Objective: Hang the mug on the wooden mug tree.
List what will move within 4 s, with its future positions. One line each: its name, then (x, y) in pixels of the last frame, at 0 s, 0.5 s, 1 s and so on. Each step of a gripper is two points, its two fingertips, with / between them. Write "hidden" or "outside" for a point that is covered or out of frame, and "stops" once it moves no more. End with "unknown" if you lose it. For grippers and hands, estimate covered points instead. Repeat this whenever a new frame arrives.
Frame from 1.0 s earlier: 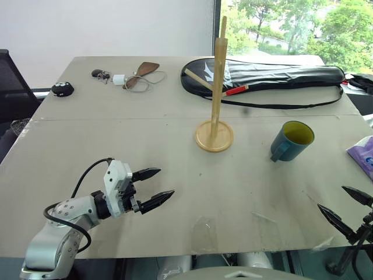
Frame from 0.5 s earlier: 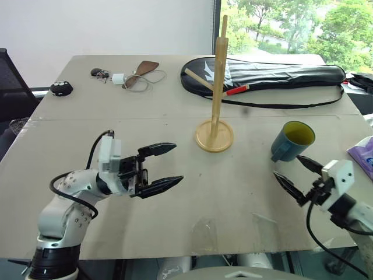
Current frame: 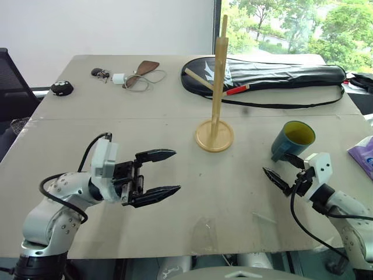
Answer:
teal mug with yellow-green interior: (293, 141) (293, 141) (292, 140) (290, 135) (286, 99) (269, 78) (255, 79) (249, 86) (246, 106)
wooden mug tree: (217, 96) (217, 96) (217, 96) (217, 96) (217, 95) (220, 94) (221, 95) (222, 96) (226, 95)
left gripper: (176, 152)/(181, 187) (171, 153)/(178, 187) (170, 152)/(178, 185) (169, 150)/(177, 184) (152, 146)/(164, 178) (126, 154)/(139, 188) (121, 157)/(134, 191) (117, 150)/(131, 184) (133, 147)/(147, 173)
right gripper: (281, 154)/(262, 167) (279, 153)/(261, 166) (274, 152)/(258, 162) (267, 147)/(264, 149) (262, 117)/(259, 120) (247, 101)/(245, 105) (237, 103)/(234, 106) (233, 107)/(231, 110) (253, 100)/(242, 119)

